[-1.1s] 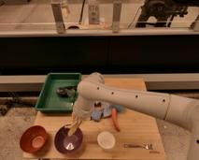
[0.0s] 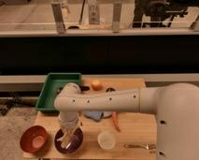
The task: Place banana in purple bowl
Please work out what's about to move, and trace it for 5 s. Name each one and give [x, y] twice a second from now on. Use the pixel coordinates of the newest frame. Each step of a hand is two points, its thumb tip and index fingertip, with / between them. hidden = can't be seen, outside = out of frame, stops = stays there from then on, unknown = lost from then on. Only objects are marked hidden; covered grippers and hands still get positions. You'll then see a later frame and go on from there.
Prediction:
peeled banana: [67, 138] [71, 140] stops
human hand: outside outside outside outside outside outside outside outside [100, 13]/[101, 14] [80, 25]/[77, 25] [76, 26]/[73, 25]

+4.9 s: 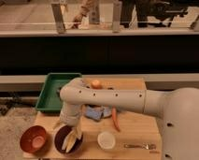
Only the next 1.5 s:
small dark red bowl: [73, 29] [72, 23] [82, 21] [86, 23]
human hand: [76, 27]/[72, 27] [76, 20]/[74, 18] [86, 16]/[85, 15] [91, 20]/[89, 19]

